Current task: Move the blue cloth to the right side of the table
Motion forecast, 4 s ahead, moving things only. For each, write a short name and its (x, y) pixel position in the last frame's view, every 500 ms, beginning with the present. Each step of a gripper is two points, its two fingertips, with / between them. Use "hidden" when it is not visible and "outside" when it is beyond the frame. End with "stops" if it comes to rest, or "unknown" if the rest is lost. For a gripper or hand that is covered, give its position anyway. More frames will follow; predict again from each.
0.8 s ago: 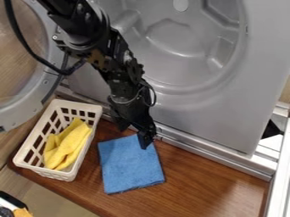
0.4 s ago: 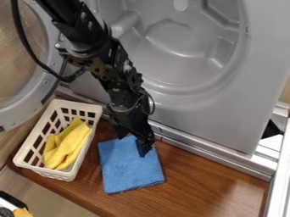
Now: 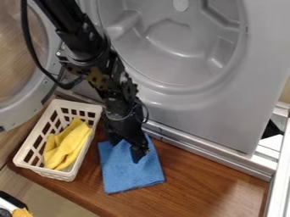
blue cloth: (130, 164) (134, 164) (137, 165) (160, 174) (192, 188) (203, 191) stops
black robot gripper: (114, 145)/(135, 163) (114, 152)/(136, 169) (114, 158)/(136, 176) (136, 167)/(159, 187) (167, 177)/(190, 199) (179, 175)/(202, 199) (181, 163)/(204, 189) (178, 149)/(202, 176) (178, 146)/(201, 174)

